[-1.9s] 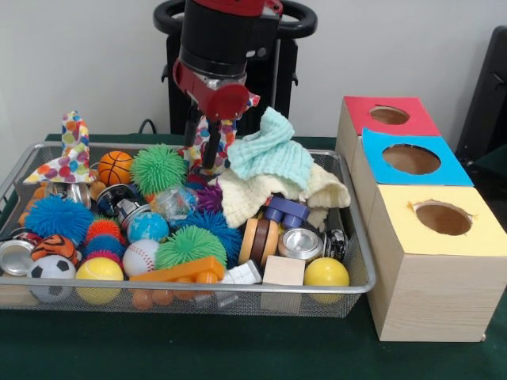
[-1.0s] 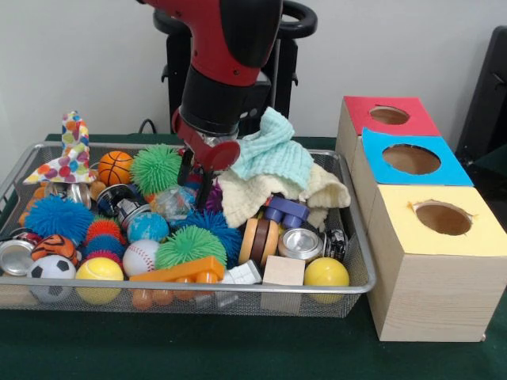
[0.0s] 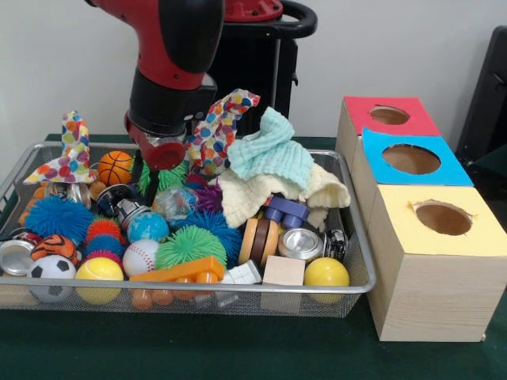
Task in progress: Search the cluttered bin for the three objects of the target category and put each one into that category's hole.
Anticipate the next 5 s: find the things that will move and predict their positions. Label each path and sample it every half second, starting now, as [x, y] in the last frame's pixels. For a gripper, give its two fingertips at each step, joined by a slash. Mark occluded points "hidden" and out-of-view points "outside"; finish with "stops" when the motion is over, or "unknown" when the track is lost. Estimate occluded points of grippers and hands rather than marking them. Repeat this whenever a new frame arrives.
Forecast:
green spiky ball: [158, 169] [158, 169] [158, 169] [158, 169] [158, 170] [166, 172] [170, 172] [165, 171] [161, 170] stops
gripper: [143, 196]/[132, 178] [148, 209]/[136, 192] [162, 207]/[151, 191] [139, 164]/[130, 148] [138, 156]/[130, 141] [165, 171]/[154, 156] [175, 175]/[164, 160] [180, 160]/[168, 145] [177, 171]/[165, 156] [162, 219]/[150, 202] [144, 231]/[132, 212]

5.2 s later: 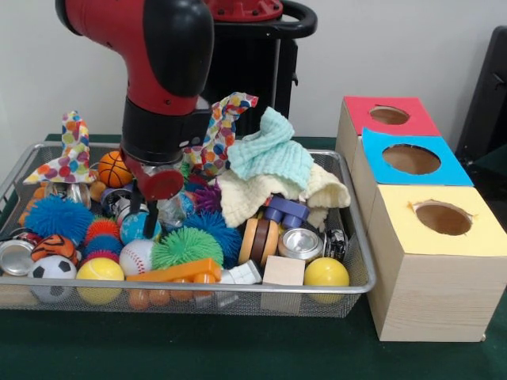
blue globe ball: [140, 229] [140, 229] [140, 230] [140, 230] [139, 230] [139, 230] [139, 230] [139, 230] [139, 230] [135, 231] [130, 232]
crushed clear plastic bottle: [173, 208] [173, 208] [173, 208] [173, 208] [171, 208] [171, 208] [172, 208] [172, 208] [171, 208] [166, 213] [162, 218]
gripper: [142, 229]/[131, 211] [140, 222]/[128, 204] [150, 228]/[138, 210] [154, 229]/[143, 211] [168, 220]/[156, 202] [197, 214]/[183, 197] [218, 219]/[202, 202] [212, 212]/[197, 195] [188, 198]/[174, 181] [176, 204]/[164, 186] [178, 217]/[165, 199]

